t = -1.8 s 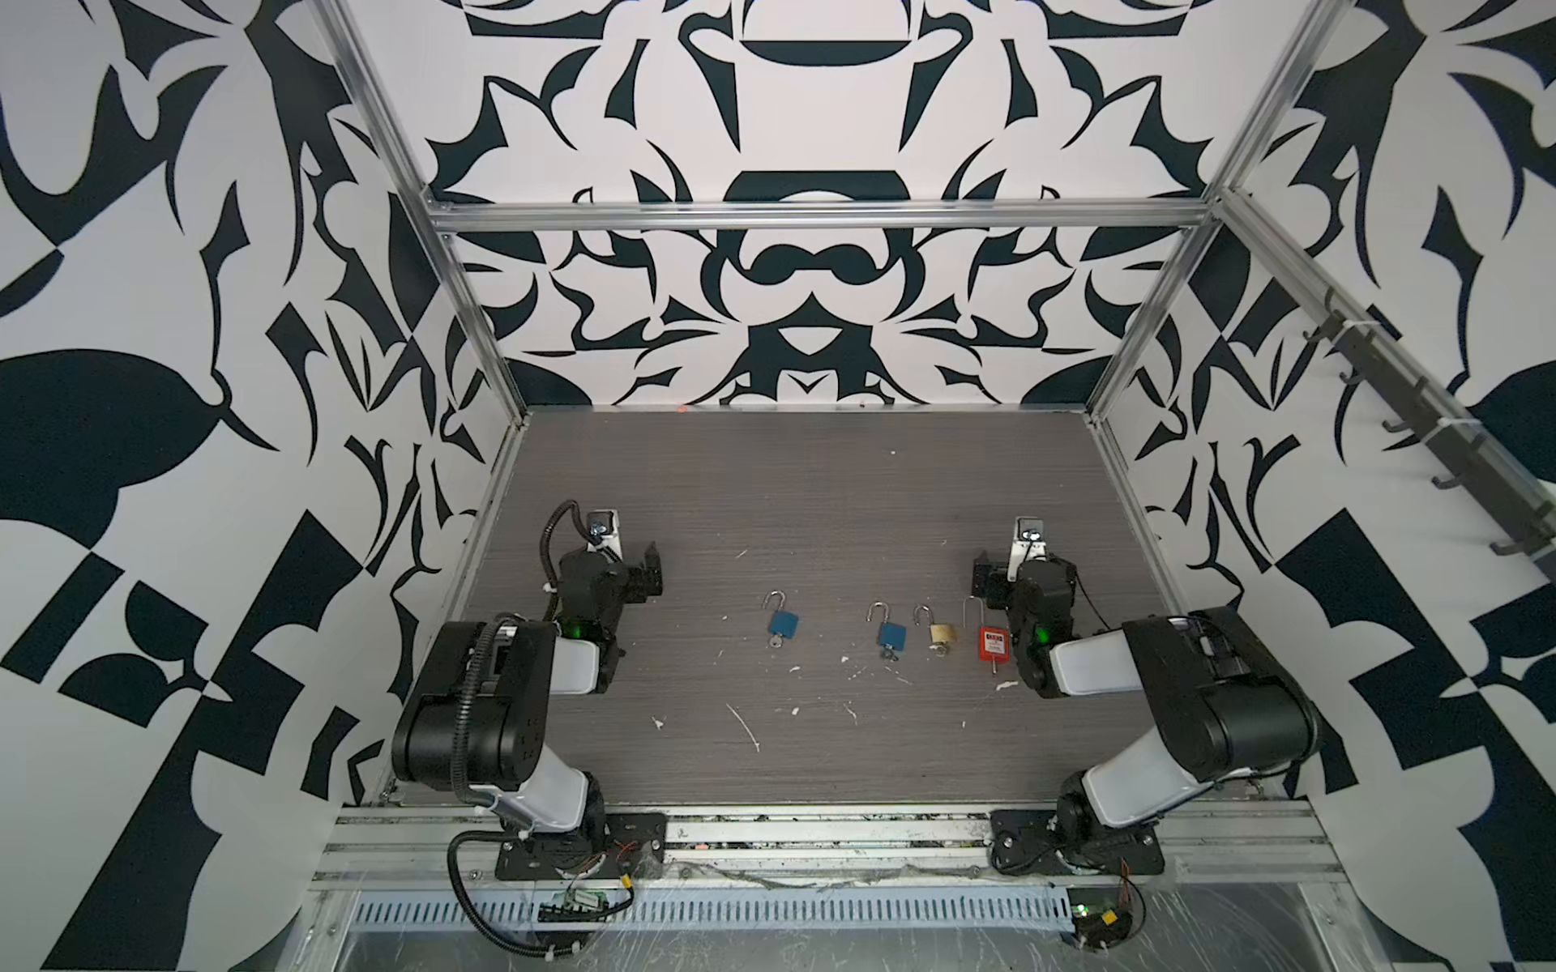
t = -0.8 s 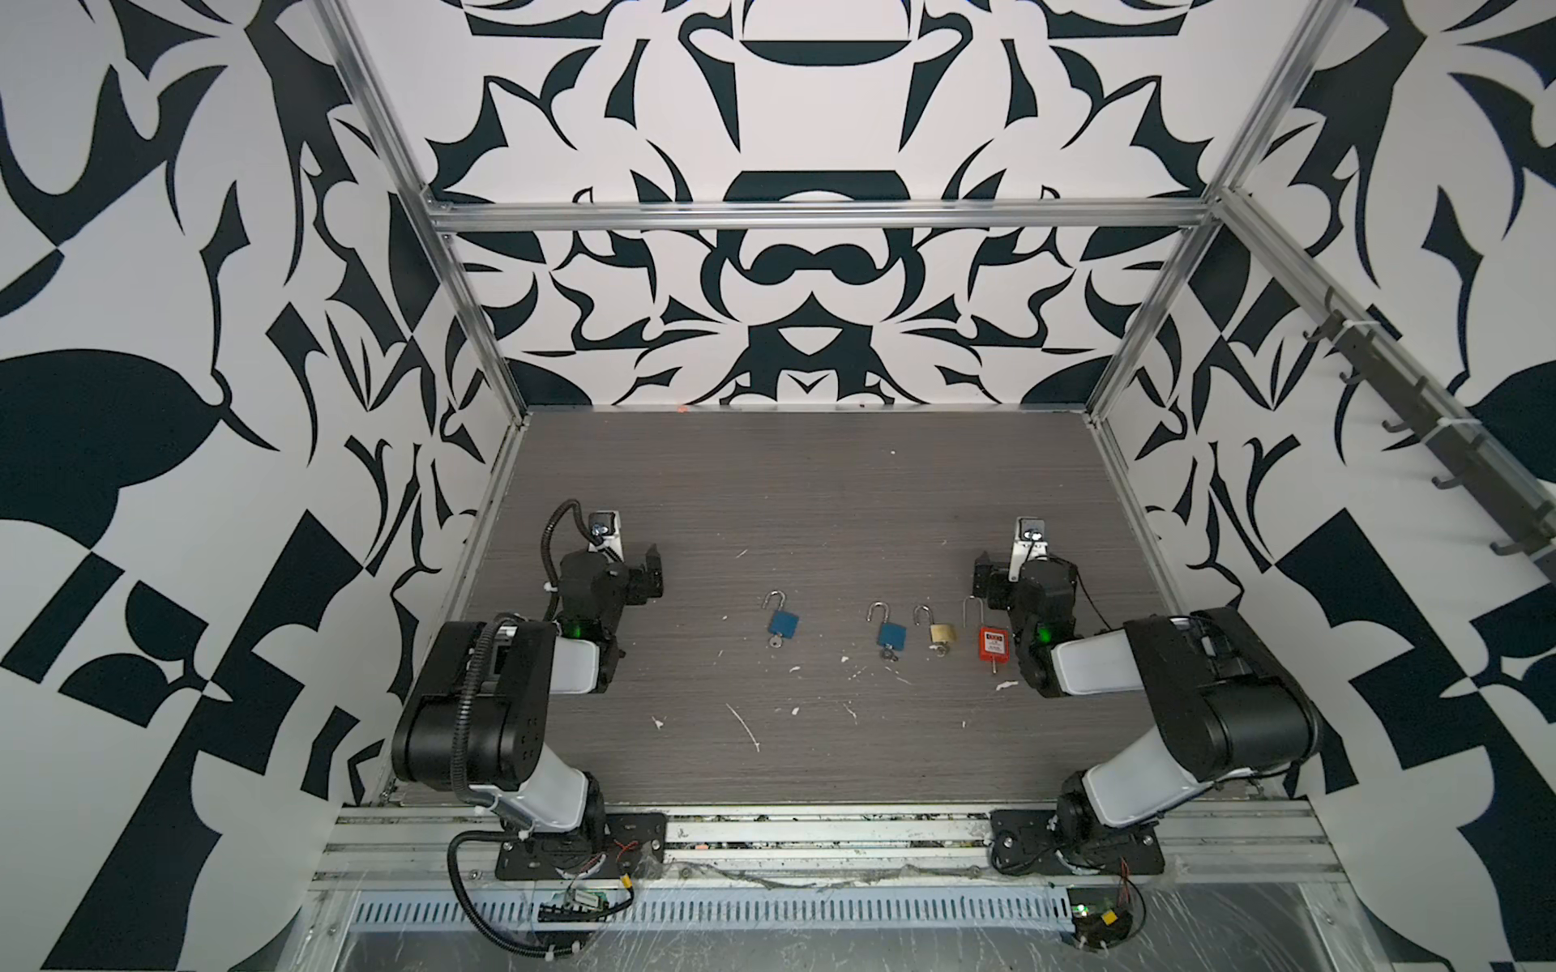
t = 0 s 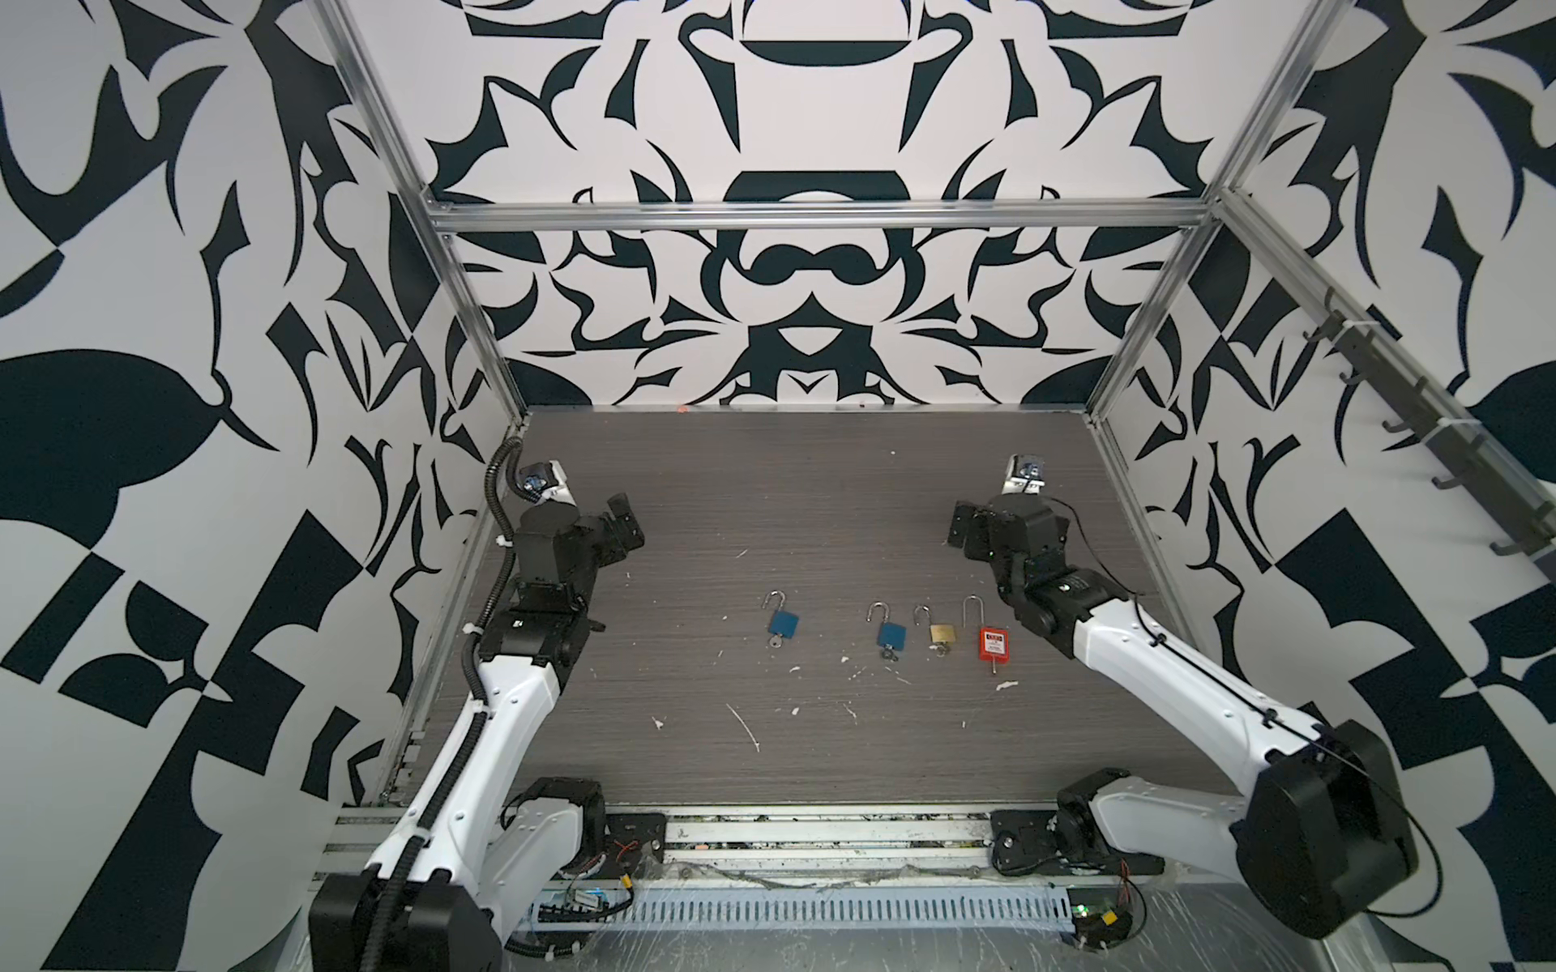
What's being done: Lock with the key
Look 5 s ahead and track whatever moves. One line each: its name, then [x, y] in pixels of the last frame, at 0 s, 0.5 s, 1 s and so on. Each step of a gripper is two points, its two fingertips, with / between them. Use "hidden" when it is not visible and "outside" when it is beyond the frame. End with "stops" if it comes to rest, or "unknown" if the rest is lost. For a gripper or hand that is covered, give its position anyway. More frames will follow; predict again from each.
red padlock: [992, 639] [992, 639] [992, 639] [991, 639] [989, 636] [984, 630] [947, 599] [846, 586] [789, 601] [760, 615] [742, 623]
robot's left gripper: [560, 517]/[625, 495] [622, 546]/[676, 526] [667, 576]/[712, 558] [682, 577]/[726, 558] [690, 579]/[734, 561] [695, 579]/[738, 563] [704, 579]/[742, 564] [716, 578]/[748, 560] [719, 590]/[747, 570] [726, 608]/[749, 584] [734, 604]/[748, 589]
robot's right gripper: [965, 504]/[1032, 515] [956, 570]/[1016, 578] [970, 626]/[1019, 637] [975, 636]/[1014, 651] [973, 647]/[1005, 657] [977, 646]/[1002, 653] [936, 607]/[961, 609] [835, 599]/[857, 591] [786, 623]/[806, 611] [763, 633]/[783, 619] [742, 645]/[761, 629]

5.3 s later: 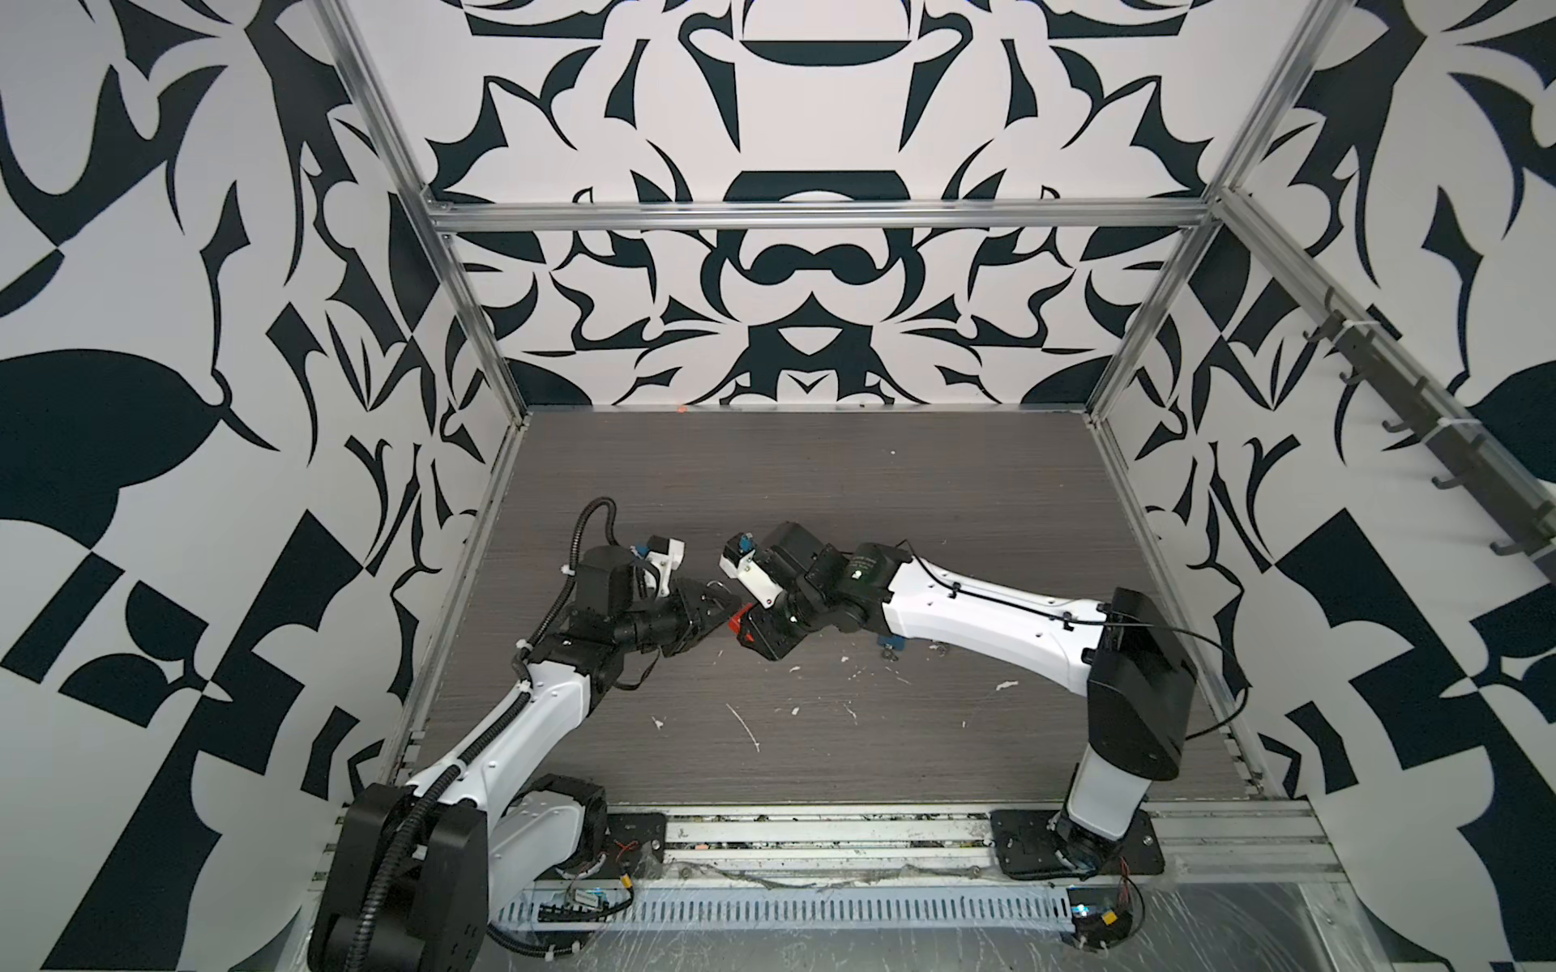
red padlock: [739, 620] [730, 601] [716, 561] [716, 539] [720, 538] [724, 537] [726, 537] [763, 527] [804, 556] [814, 565] [810, 568]
small silver key: hidden hidden [753, 574] [753, 549] [757, 549] [761, 549] [763, 547] [800, 537] hidden hidden hidden
robot's left gripper: [737, 608]/[742, 602] [733, 597]/[733, 596] [697, 546]/[697, 545] [704, 527]/[704, 526] [709, 528]/[708, 527] [715, 530]/[715, 529] [716, 529]/[716, 528] [718, 540]/[737, 510] [727, 592]/[752, 566] [738, 596]/[757, 572] [754, 596]/[764, 570]
robot's right gripper: [741, 641]/[760, 625] [735, 632]/[765, 607] [808, 531]/[830, 546] [754, 530]/[762, 551] [740, 528]/[746, 543] [733, 530]/[735, 539] [729, 537]/[731, 540] [765, 526]/[767, 532] [809, 554]/[814, 558] [815, 563]/[820, 566] [812, 568]/[816, 570]

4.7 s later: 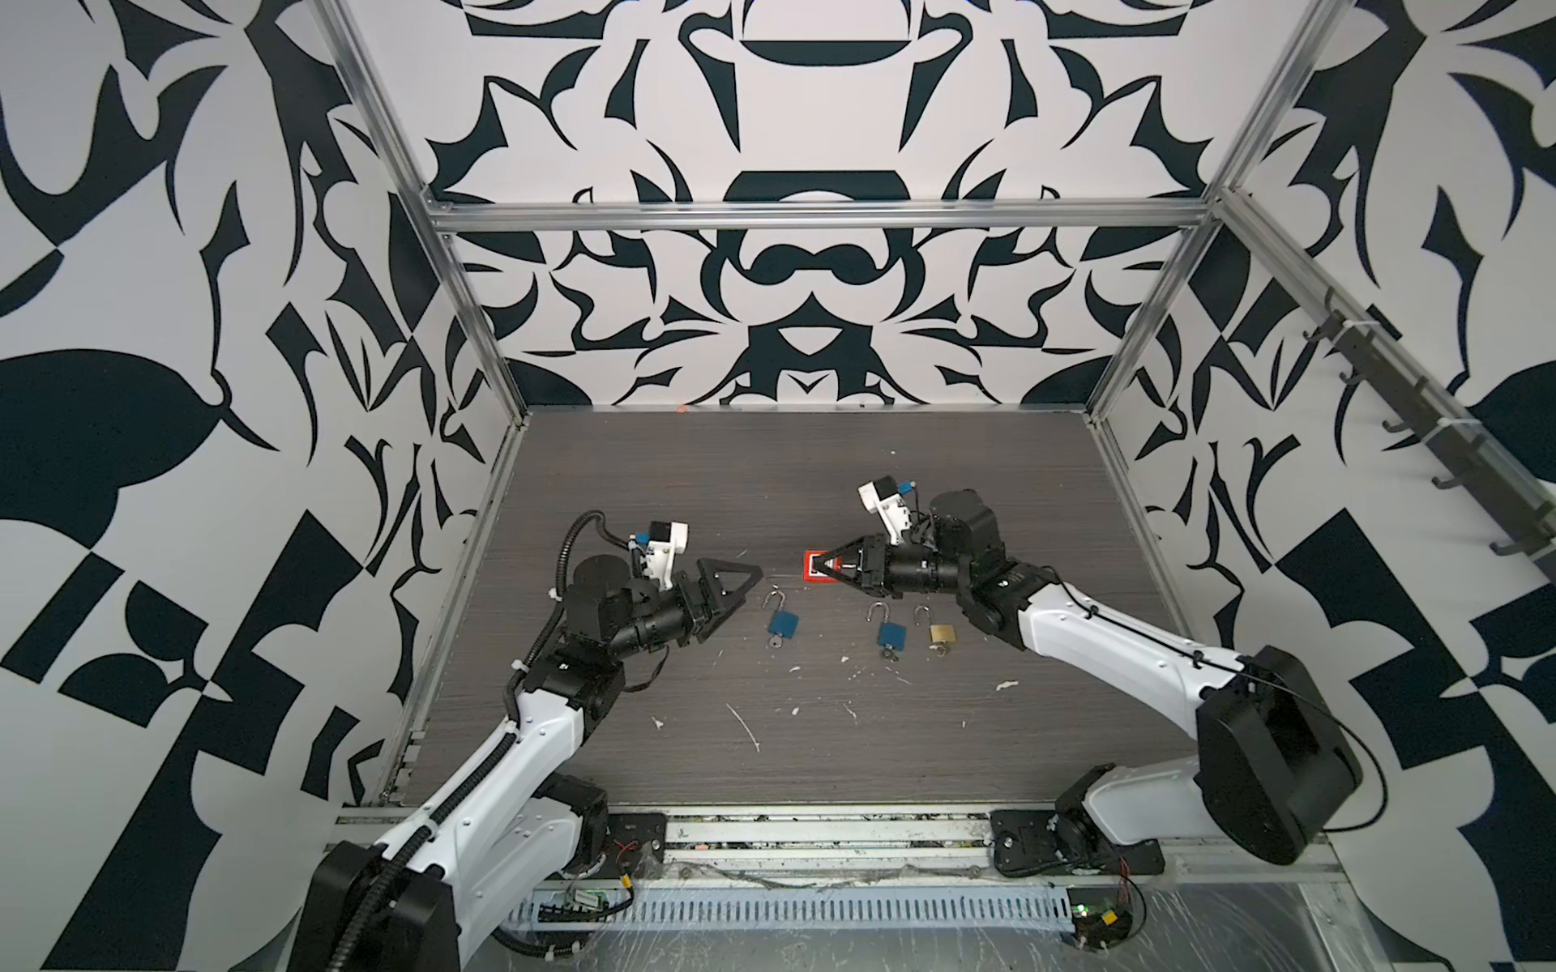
red padlock: [814, 566] [807, 569] [803, 570] [795, 576] [782, 591] [786, 587] [782, 578] [772, 590] stops
robot's right gripper: [815, 564]/[820, 566] [808, 570]/[812, 572] [803, 570]/[807, 572] [798, 574]/[803, 573] [785, 593]/[790, 590] [787, 579]/[794, 576] [783, 572]/[789, 568] [772, 592]/[778, 587] stops

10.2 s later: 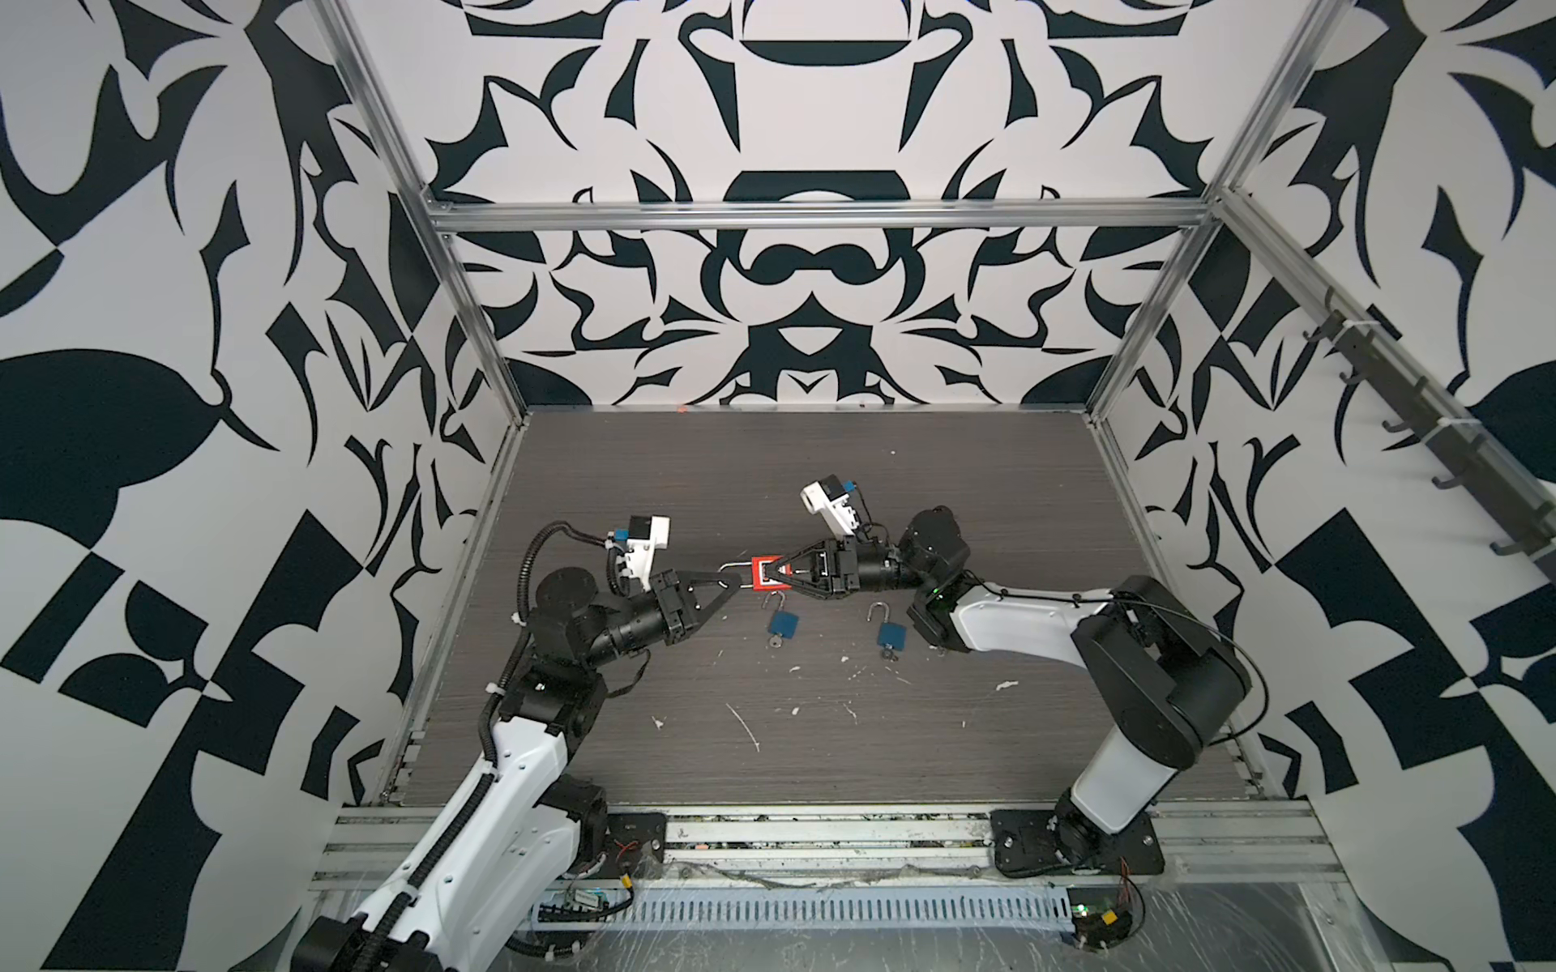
red padlock: [761, 573] [771, 573] [783, 566] [771, 582] [773, 575] [776, 572] [778, 574] [780, 576] [780, 576] [784, 560] [787, 553]
robot's left gripper: [743, 583]/[743, 582] [744, 592]/[751, 582] [745, 594]/[760, 577] [767, 576]/[779, 563] [771, 571]/[776, 565] [774, 565]/[778, 560] [775, 567]/[778, 562] [778, 573]/[784, 564] [783, 571]/[787, 566] [783, 552]/[786, 548] [791, 547]/[792, 542]
robot's right gripper: [765, 573]/[764, 575] [775, 568]/[775, 571] [787, 564]/[788, 568] [775, 579]/[776, 583] [775, 573]/[776, 576] [781, 566]/[781, 570] [794, 560]/[794, 564] [794, 560]/[794, 564] [794, 559]/[794, 564] [827, 555]/[828, 572] [826, 553]/[825, 567]

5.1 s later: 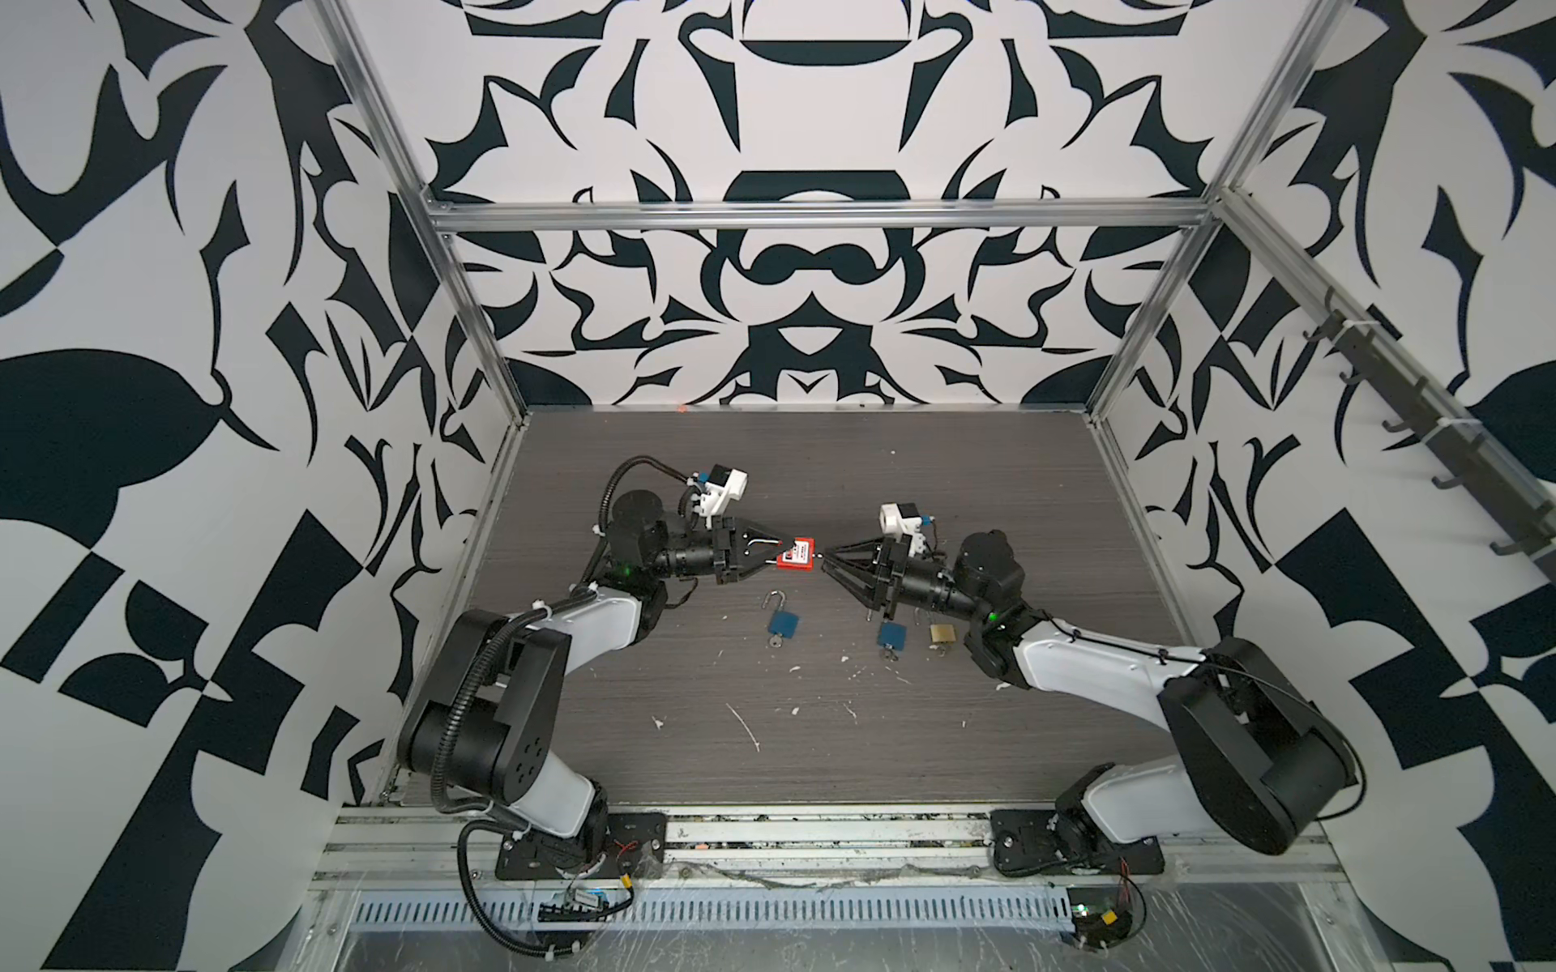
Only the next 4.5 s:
red padlock: [788, 552] [788, 554] [793, 559] [789, 563] [786, 569] [788, 583] [793, 589] [805, 586] [823, 588] [828, 587]
small silver key: [822, 556] [819, 559] [827, 566] [902, 559] [966, 562] [976, 588] [962, 586] [928, 573] [875, 579] [851, 581]
robot's left gripper: [791, 547]/[792, 542] [791, 548]/[792, 543] [794, 555]/[795, 548] [787, 555]/[792, 548] [787, 563]/[795, 560] [792, 582]/[800, 579] [790, 582]/[799, 579] [804, 581]/[811, 578] [827, 583]/[831, 580] [835, 580]/[839, 577]
robot's right gripper: [824, 554]/[823, 566] [820, 559]/[820, 560] [831, 565]/[831, 565] [892, 560]/[892, 560] [978, 574]/[978, 574] [980, 597]/[980, 597] [981, 592]/[987, 610] [954, 559]/[961, 579] [866, 576]/[867, 585] [848, 578]/[848, 583]

